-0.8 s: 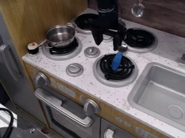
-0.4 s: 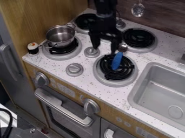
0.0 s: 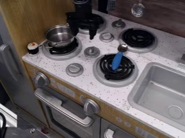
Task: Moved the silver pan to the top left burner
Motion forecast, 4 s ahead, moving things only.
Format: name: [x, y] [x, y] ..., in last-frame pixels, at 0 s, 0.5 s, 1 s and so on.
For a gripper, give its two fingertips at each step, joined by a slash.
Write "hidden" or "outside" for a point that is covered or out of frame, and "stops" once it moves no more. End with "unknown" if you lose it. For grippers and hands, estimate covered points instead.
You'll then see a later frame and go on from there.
silver pan: [60, 36] [60, 36] [60, 37] [70, 32] [79, 27] [85, 23] [88, 20] [88, 22] [88, 23]
black robot gripper: [75, 36]/[91, 39] [64, 40]/[80, 45] [65, 41]/[73, 46] [75, 36]/[82, 41] [85, 31]/[90, 36] [92, 26]/[96, 30] [93, 24]/[100, 29] [90, 22]/[102, 29] [86, 25]/[102, 31]

